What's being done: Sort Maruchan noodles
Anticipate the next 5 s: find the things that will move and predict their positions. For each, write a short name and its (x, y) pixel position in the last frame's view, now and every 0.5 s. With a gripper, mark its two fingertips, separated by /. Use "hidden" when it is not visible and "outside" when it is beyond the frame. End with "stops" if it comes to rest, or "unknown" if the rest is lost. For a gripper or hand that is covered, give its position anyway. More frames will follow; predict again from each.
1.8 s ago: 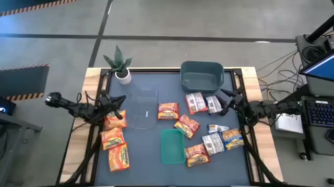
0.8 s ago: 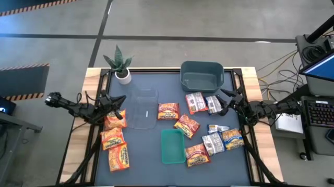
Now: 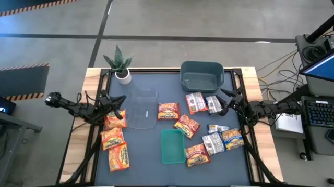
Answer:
robot's left gripper: (126, 96)/(126, 96) (126, 96)/(126, 96) (123, 93)/(123, 93) (123, 92)/(123, 92) (117, 91)/(117, 91) (104, 89)/(104, 89) (104, 89)/(104, 89) (106, 91)/(106, 91) (140, 101)/(140, 101) (162, 111)/(162, 111) (164, 113)/(164, 113)
robot's right gripper: (214, 96)/(218, 91) (213, 98)/(216, 93) (210, 99)/(211, 95) (204, 93)/(208, 88) (197, 115)/(201, 111) (194, 126)/(199, 122) (202, 126)/(207, 121) (200, 124)/(204, 118) (196, 120)/(199, 115) (200, 121)/(204, 117) (196, 124)/(202, 119)

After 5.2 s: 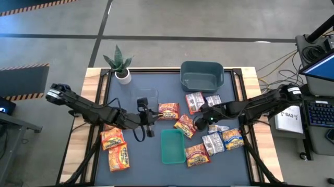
red Maruchan noodle packet: (187, 126) (185, 127) (185, 127) (184, 126) (185, 125) (185, 123) (186, 122) (186, 121) (185, 119) (183, 117) (181, 112)
robot's left gripper: (163, 114)/(163, 114) (162, 115)/(162, 116) (162, 115)/(163, 115) (162, 115)/(163, 115) (163, 115)/(163, 115) (163, 115)/(163, 115) (164, 112)/(164, 113) (164, 111)/(164, 112) (164, 111)/(164, 112) (164, 111)/(164, 112) (156, 104)/(156, 105)
robot's right gripper: (194, 125)/(199, 121) (190, 127)/(194, 124) (190, 126)/(193, 124) (191, 124)/(192, 123) (191, 121)/(191, 121) (192, 118)/(192, 118) (192, 118)/(192, 118) (190, 118)/(190, 118) (189, 116)/(189, 116) (186, 114)/(186, 114) (184, 108)/(184, 108)

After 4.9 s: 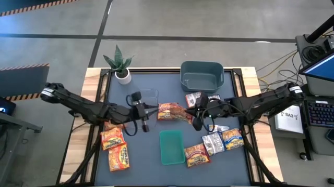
red Maruchan noodle packet: (181, 114) (178, 106) (175, 115) (172, 124) (169, 133) stops
robot's left gripper: (159, 107)/(159, 108) (137, 88)/(138, 89) (132, 87)/(132, 88) (134, 87)/(135, 88) (135, 88)/(136, 89) stops
robot's right gripper: (185, 110)/(185, 110) (182, 104)/(182, 104) (175, 115)/(175, 115) (173, 129)/(173, 129) (170, 130)/(170, 130) (170, 131)/(170, 131) (172, 132)/(171, 129) (176, 126)/(176, 123) (175, 126)/(174, 123) (169, 121)/(170, 116) (173, 128)/(173, 121)

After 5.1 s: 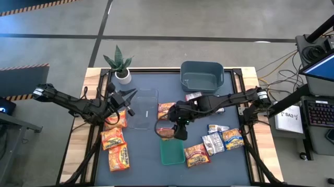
robot's right gripper: (173, 128)/(173, 121) (171, 132)/(172, 125) (171, 132)/(172, 126) (172, 130)/(172, 128) (172, 129)/(172, 128) (172, 131)/(172, 130) (173, 129)/(173, 128) (177, 130)/(177, 130) stops

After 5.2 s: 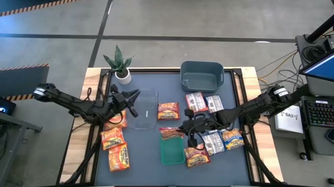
robot's left gripper: (139, 90)/(140, 91) (142, 92)/(143, 93) (142, 93)/(143, 94) (142, 93)/(143, 94) (142, 93)/(143, 94) (142, 93)/(143, 94) (142, 93)/(143, 94) (156, 112)/(156, 112) (167, 130)/(167, 130) (164, 136)/(164, 136) (163, 136)/(163, 136)
robot's right gripper: (176, 130)/(176, 130) (177, 130)/(177, 130) (174, 130)/(174, 130) (175, 129)/(175, 129) (176, 130)/(176, 127) (177, 131)/(177, 130) (177, 135)/(177, 135) (183, 128)/(183, 128) (187, 132)/(188, 128) (184, 132)/(186, 126) (181, 131)/(182, 126)

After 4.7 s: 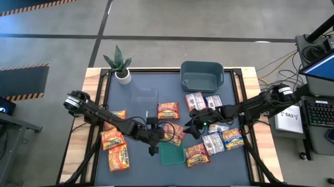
red Maruchan noodle packet: (173, 133) (173, 133) (174, 133) (174, 133) (174, 133) (174, 135) (174, 137) (173, 140) (172, 145) stops
robot's left gripper: (163, 136)/(163, 136) (163, 136)/(163, 136) (164, 135)/(164, 135) (165, 131)/(165, 131) (162, 133)/(162, 133) (164, 133)/(164, 133) (159, 138)/(159, 138) (160, 145)/(160, 145) (159, 147)/(159, 147) (162, 139)/(162, 139) (170, 119)/(170, 119)
robot's right gripper: (183, 131)/(185, 126) (180, 132)/(181, 127) (179, 128)/(180, 127) (180, 129)/(180, 129) (190, 125)/(190, 125) (182, 133)/(182, 133) (186, 129)/(186, 129) (181, 141)/(181, 141) (179, 145)/(179, 145) (189, 132)/(189, 132) (191, 116)/(191, 116)

